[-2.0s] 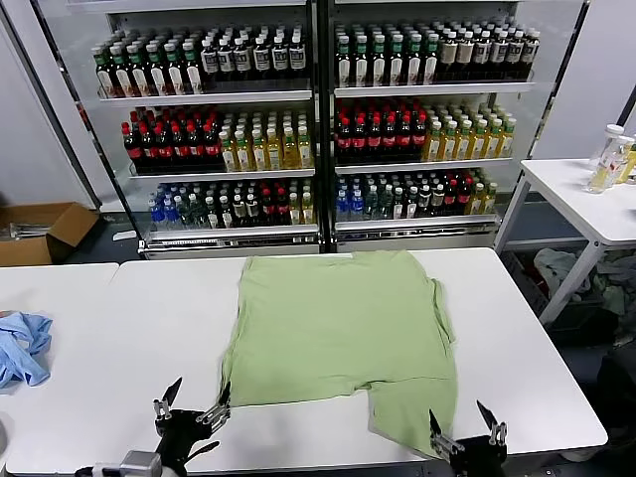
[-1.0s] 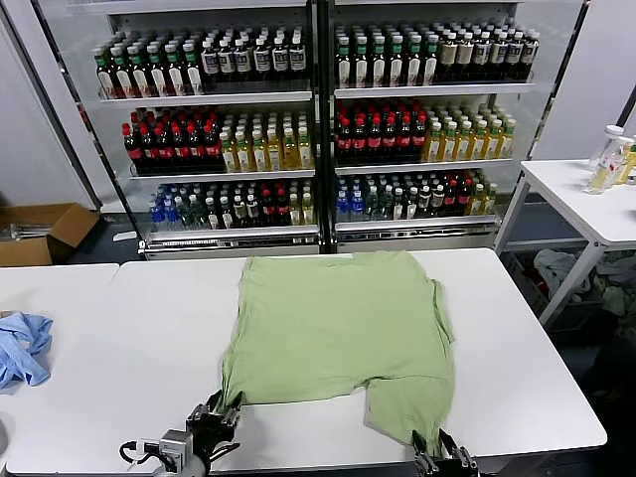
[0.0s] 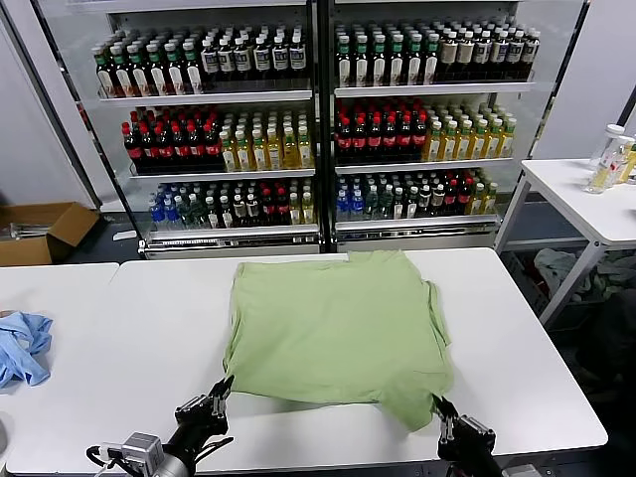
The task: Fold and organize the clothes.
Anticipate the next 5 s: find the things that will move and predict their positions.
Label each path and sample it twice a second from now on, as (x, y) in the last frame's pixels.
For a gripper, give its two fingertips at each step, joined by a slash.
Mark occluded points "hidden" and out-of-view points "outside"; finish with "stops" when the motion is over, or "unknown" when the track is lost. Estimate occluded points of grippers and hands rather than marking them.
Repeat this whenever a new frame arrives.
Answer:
light green polo shirt: (339, 332) (338, 323) (338, 309) (337, 307) (336, 305) (336, 305) (336, 305) (336, 308) (335, 319) (335, 333) (334, 358)
robot's left gripper: (232, 373)/(234, 374) (235, 355)/(237, 355) (237, 333)/(239, 333) (244, 325)/(246, 325) (244, 326)/(247, 326) (229, 328)/(253, 330) (223, 339)/(253, 340) (237, 344)/(247, 344) (239, 351)/(241, 351) (234, 375)/(236, 375) (215, 407)/(217, 407)
robot's right gripper: (435, 380)/(432, 381) (442, 333)/(439, 334) (447, 307)/(444, 307) (441, 288)/(438, 289) (433, 284)/(422, 288) (447, 303)/(414, 312) (448, 332)/(419, 337) (436, 340)/(427, 341) (436, 347)/(433, 348) (436, 380)/(432, 381) (450, 408)/(445, 409)

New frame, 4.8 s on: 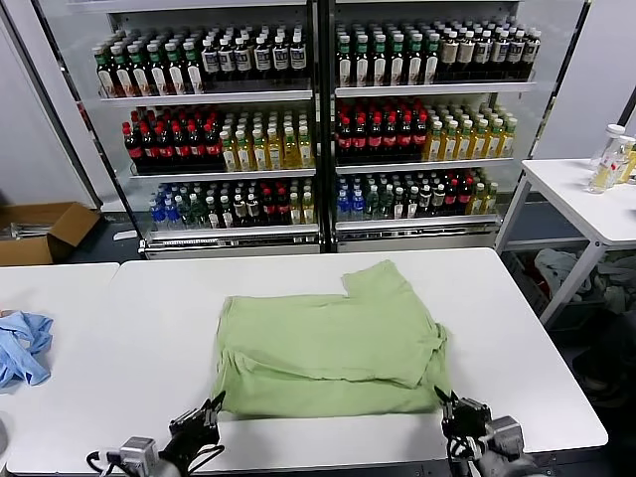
light green polo shirt: (334, 350) (334, 370) (334, 370) (334, 370) (334, 370) (334, 370) (334, 370) (334, 372) (335, 374) (335, 377) (335, 391)
robot's left gripper: (223, 393)/(225, 393) (200, 415)/(212, 416) (184, 383)/(220, 386) (189, 335)/(227, 340) (207, 312)/(241, 317) (224, 310)/(250, 314) (240, 316)/(246, 317) (245, 312)/(247, 312) (240, 302)/(241, 302) (235, 317)/(237, 317) (232, 355)/(234, 355)
robot's right gripper: (445, 401)/(441, 402) (459, 396)/(441, 403) (461, 342)/(422, 354) (434, 300)/(399, 308) (411, 282)/(380, 287) (404, 283)/(375, 287) (392, 288)/(381, 289) (387, 286)/(385, 286) (401, 284)/(399, 284) (416, 310)/(413, 311) (432, 351)/(429, 351)

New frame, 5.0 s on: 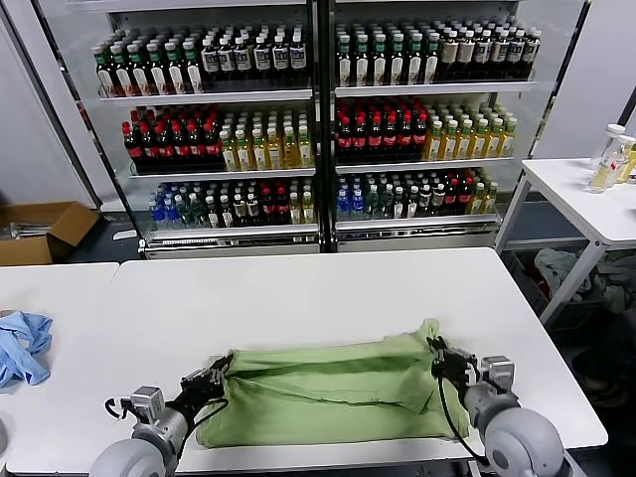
light green polo shirt: (335, 391) (332, 396) (332, 396) (332, 396) (328, 395) (307, 394) (205, 385) (232, 383) (254, 382) stops
robot's left gripper: (232, 355)/(234, 355) (225, 369)/(231, 369) (204, 371)/(235, 372) (201, 385)/(230, 384) (215, 387)/(220, 387) (194, 387)/(196, 387) (97, 357)/(99, 356) (158, 329)/(159, 328) (244, 337)/(245, 335) (290, 350)/(297, 345) (266, 350)/(289, 341)
robot's right gripper: (432, 351)/(429, 351) (435, 368)/(425, 369) (447, 373)/(413, 378) (450, 373)/(409, 381) (452, 370)/(411, 378) (459, 364)/(417, 372) (458, 359)/(417, 367) (457, 361)/(416, 368) (455, 359)/(415, 367) (452, 358)/(412, 366) (450, 354)/(410, 361)

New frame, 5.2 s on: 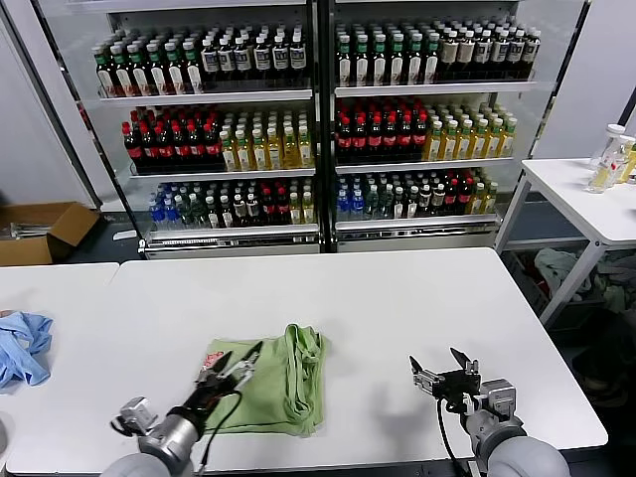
light green polo shirt: (258, 383) (258, 383) (258, 383) (258, 383) (242, 380) (132, 351) (159, 343) (202, 366) (254, 365) (268, 365) (268, 365)
robot's left gripper: (234, 351)/(262, 342) (194, 363)/(226, 354) (201, 373)/(229, 365) (217, 375)/(224, 370) (207, 358)/(208, 357) (103, 316)/(104, 314) (154, 307)/(156, 307) (256, 354)/(259, 354) (316, 340)/(321, 340) (314, 313)/(340, 316) (209, 306)/(247, 303)
robot's right gripper: (450, 353)/(410, 360) (452, 351)/(412, 358) (454, 351)/(414, 357) (457, 351)/(416, 358) (460, 352)/(419, 358) (459, 353)/(418, 359) (463, 352)/(421, 359) (462, 350)/(420, 358) (462, 348)/(420, 356) (450, 342)/(408, 349) (393, 339)/(356, 343)

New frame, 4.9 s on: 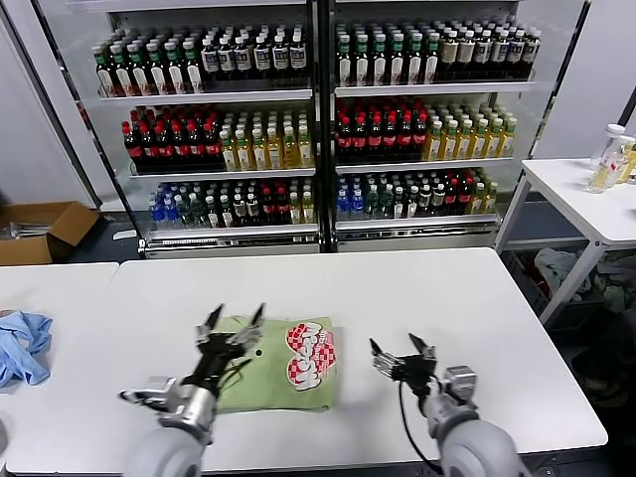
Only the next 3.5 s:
light green polo shirt: (268, 365) (268, 365) (268, 365) (291, 354) (331, 338) stops
robot's left gripper: (231, 303)/(269, 302) (157, 316)/(199, 311) (145, 320)/(189, 315) (147, 326)/(191, 321) (154, 329)/(198, 324) (155, 330)/(200, 327) stops
robot's right gripper: (408, 338)/(370, 343) (346, 344)/(310, 347) (325, 346)/(307, 347) (340, 328)/(337, 329) (390, 306)/(381, 308) (441, 305)/(406, 312) (470, 313)/(425, 319) (477, 313)/(430, 321)

